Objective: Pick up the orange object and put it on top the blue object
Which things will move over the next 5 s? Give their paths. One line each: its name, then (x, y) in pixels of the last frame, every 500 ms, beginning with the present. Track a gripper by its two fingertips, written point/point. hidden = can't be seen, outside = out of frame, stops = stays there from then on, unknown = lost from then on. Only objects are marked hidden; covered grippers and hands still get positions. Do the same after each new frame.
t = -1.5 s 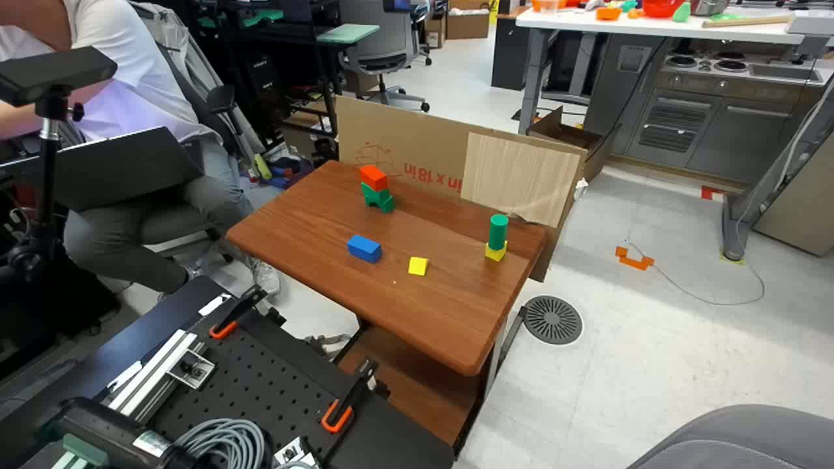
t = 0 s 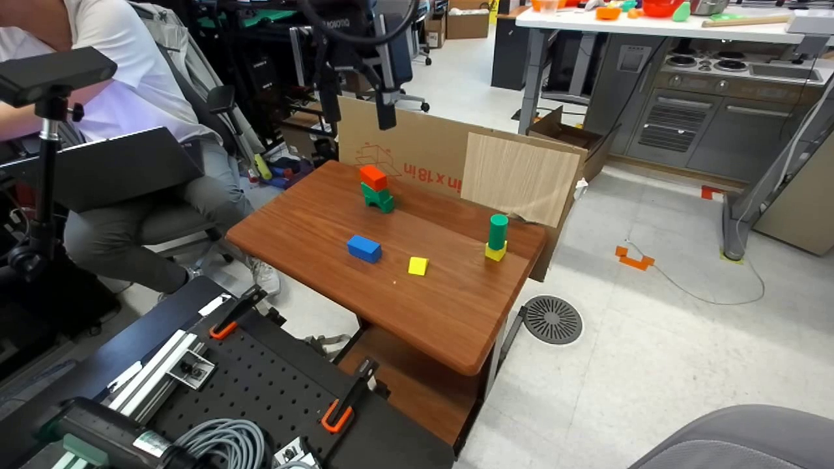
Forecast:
orange block: (374, 177) (374, 177) (374, 177) (374, 177) (374, 177) (374, 177) (374, 177) (374, 177) (372, 170) (363, 200) (359, 222)
gripper: (389, 129)/(338, 124) (356, 158)/(321, 145) (363, 178)/(335, 163) (375, 174)/(350, 159) (381, 172)/(358, 158) (386, 176)/(364, 162) (386, 183)/(365, 170) (384, 187)/(371, 178) (384, 180)/(369, 172) (376, 200)/(356, 191) (364, 247)/(344, 236)

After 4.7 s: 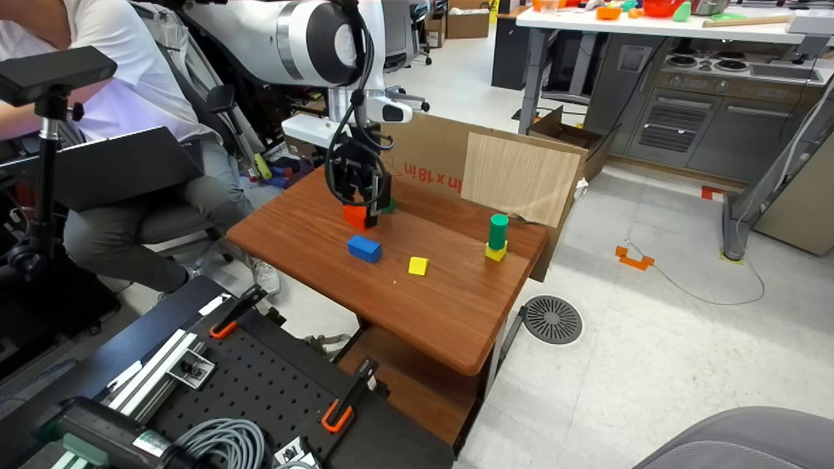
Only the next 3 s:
orange block: (358, 216) (359, 227) (360, 237) stops
gripper: (371, 226)/(350, 216) (368, 252)/(346, 243) (376, 246)/(352, 240) (374, 246)/(350, 240) (373, 242)/(349, 236) (376, 243)/(344, 234) (375, 212)/(341, 204)

